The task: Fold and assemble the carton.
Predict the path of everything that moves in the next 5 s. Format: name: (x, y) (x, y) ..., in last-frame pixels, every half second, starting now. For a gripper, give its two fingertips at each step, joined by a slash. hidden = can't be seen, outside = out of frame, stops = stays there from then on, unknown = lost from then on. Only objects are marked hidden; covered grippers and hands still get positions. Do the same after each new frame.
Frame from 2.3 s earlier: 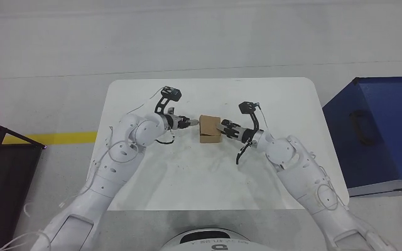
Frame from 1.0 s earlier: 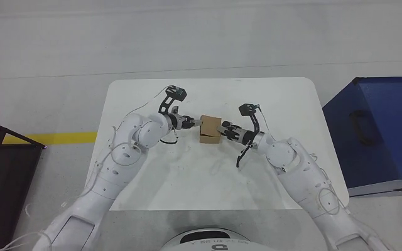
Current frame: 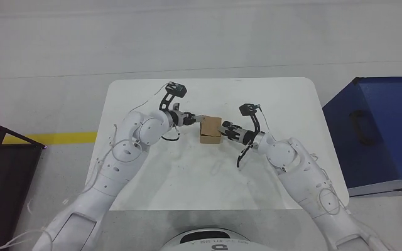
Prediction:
small brown cardboard box: (211, 130) (211, 130) (212, 130) (211, 131) (210, 134) (209, 136) stops
robot's left gripper: (177, 108)/(205, 119) (183, 112)/(209, 126) (169, 106)/(199, 110) (181, 109)/(209, 120) (173, 110)/(201, 118) (172, 114)/(199, 126) (169, 114)/(196, 124) (170, 117)/(196, 131) (175, 116)/(201, 130) (170, 117)/(197, 130) (172, 117)/(198, 133)

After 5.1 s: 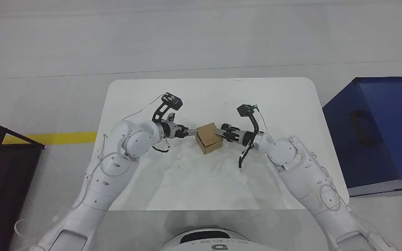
robot's left gripper: (172, 117)/(198, 133) (172, 118)/(198, 133) (175, 118)/(201, 134) (176, 118)/(202, 133) (176, 117)/(202, 134) (181, 117)/(207, 136) (182, 114)/(209, 133) (169, 110)/(195, 123) stops
robot's right gripper: (213, 130)/(220, 129) (214, 131)/(220, 130) (214, 131)/(220, 130) (213, 129)/(222, 127) (215, 128)/(225, 127) (220, 127)/(228, 125) (224, 130)/(226, 127) (213, 128)/(213, 128) (209, 126)/(209, 125) (209, 127)/(209, 127) (208, 129)/(209, 129)

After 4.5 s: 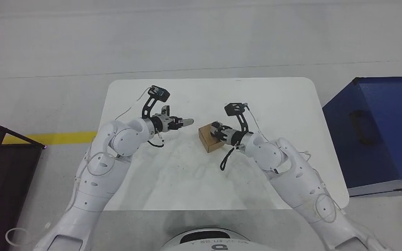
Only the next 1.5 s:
robot's right gripper: (209, 127)/(209, 127) (208, 129)/(209, 129) (220, 150)/(220, 150) (220, 145)/(220, 145)

